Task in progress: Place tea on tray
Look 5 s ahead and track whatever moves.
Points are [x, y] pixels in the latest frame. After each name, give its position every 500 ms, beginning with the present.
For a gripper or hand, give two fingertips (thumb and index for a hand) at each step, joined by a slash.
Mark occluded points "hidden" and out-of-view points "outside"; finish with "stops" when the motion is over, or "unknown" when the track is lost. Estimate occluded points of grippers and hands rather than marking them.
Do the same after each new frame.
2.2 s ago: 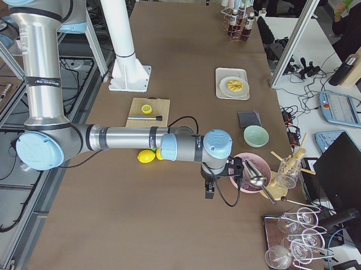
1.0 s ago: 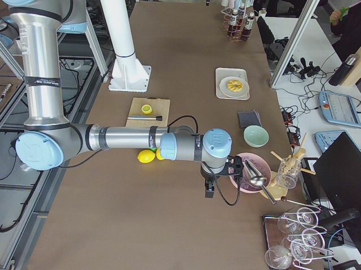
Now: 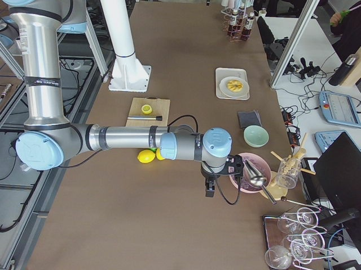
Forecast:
human hand: [341, 16]/[340, 19] [340, 16]/[340, 19] [340, 16]/[340, 19] [341, 16]/[340, 19] [345, 17]/[344, 20] [349, 19]/[347, 21] [348, 19]/[346, 22] [347, 20]/[345, 23] stops
robot's left gripper: outside/[207, 5] outside/[207, 5] outside/[207, 5] outside/[207, 5] outside/[208, 5] outside/[216, 4] outside/[214, 1] outside/[219, 5] [227, 5]/[227, 10] [232, 4]/[233, 11] [236, 7]/[236, 13]

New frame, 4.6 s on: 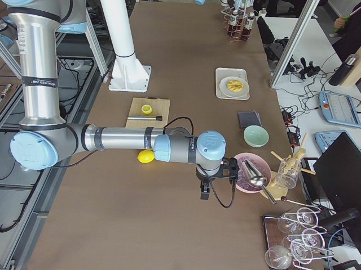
tea bottle with white cap: [232, 23] [232, 23] [232, 23] [232, 23] [233, 22] [234, 14] [236, 7] [235, 6] [233, 7] [226, 23] [214, 40]
robot's left gripper: [233, 5]/[234, 11] [236, 7]/[236, 13] [235, 9]/[235, 14] [234, 10]/[234, 14] [235, 11]/[235, 13] [237, 5]/[237, 8] outside outside outside [229, 8]/[229, 10] [217, 25]/[218, 28]
robot's right gripper: [205, 173]/[204, 194] [204, 174]/[203, 195] [203, 175]/[202, 196] [201, 176]/[200, 197] [200, 177]/[198, 198] [199, 177]/[198, 198] [199, 177]/[197, 198] [198, 178]/[196, 198] [197, 178]/[194, 199] [201, 174]/[200, 195] [200, 175]/[199, 196]

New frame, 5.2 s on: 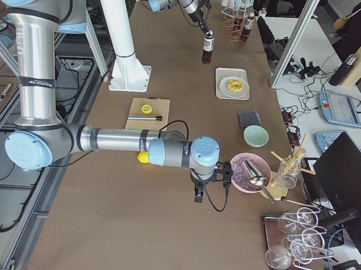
tea bottle with white cap: [208, 48] [201, 58] [195, 67] [194, 68] [193, 70] stops
robot's left gripper: [209, 33]/[210, 36] [198, 47]/[198, 50] [194, 53]/[194, 57] [191, 56]/[191, 59] [191, 57]/[191, 60] [190, 53]/[189, 62] [196, 42]/[194, 50] [207, 28]/[206, 37] [213, 17]/[213, 26] [219, 5]/[218, 13] outside/[216, 1]
robot's right gripper: [200, 176]/[198, 196] [198, 176]/[197, 197] [197, 177]/[195, 198] [196, 177]/[194, 198] [195, 178]/[193, 199] [197, 176]/[195, 197] [201, 168]/[200, 189] [205, 144]/[204, 163] [210, 114]/[208, 130] [211, 91]/[208, 105] [207, 80]/[206, 92]

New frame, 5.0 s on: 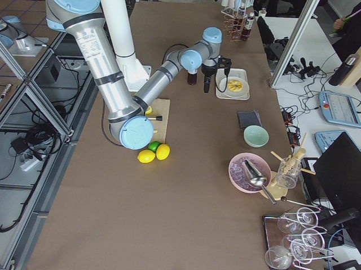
tea bottle with white cap: [192, 71] [192, 71] [192, 71] [192, 71] [192, 71] [192, 71] [192, 71] [192, 71] [193, 70] [198, 65] [203, 60]
robot's left gripper: outside/[216, 1] outside outside outside outside outside outside stops
robot's right gripper: [208, 80]/[206, 93] [204, 75]/[203, 87] [200, 66]/[198, 77] [195, 51]/[193, 62] [192, 49]/[190, 58] [197, 53]/[196, 62] [197, 53]/[197, 62] [196, 54]/[196, 62] [194, 55]/[193, 63] [194, 57]/[194, 62] [200, 51]/[200, 54]

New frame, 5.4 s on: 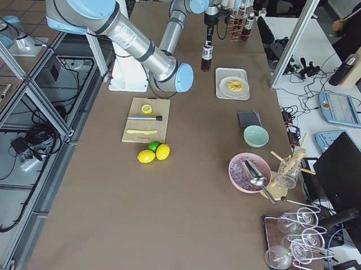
tea bottle with white cap: [206, 57] [217, 58] [227, 59] [233, 61] [231, 62] stops
robot's right gripper: [210, 42]/[209, 45] [222, 39]/[222, 42] [233, 44]/[232, 47] [236, 47]/[235, 50] [233, 50]/[233, 53] [234, 51]/[233, 54] [234, 45]/[234, 53] [226, 34]/[225, 42] [206, 34]/[204, 41] [202, 73]/[203, 80] [212, 117]/[217, 128]

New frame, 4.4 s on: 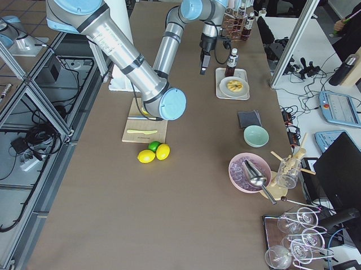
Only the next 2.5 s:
robot's right gripper: [201, 68]/[202, 75] [211, 112]/[216, 122] [213, 149]/[218, 165] [204, 166]/[207, 186] [201, 169]/[204, 189] [201, 169]/[204, 190]

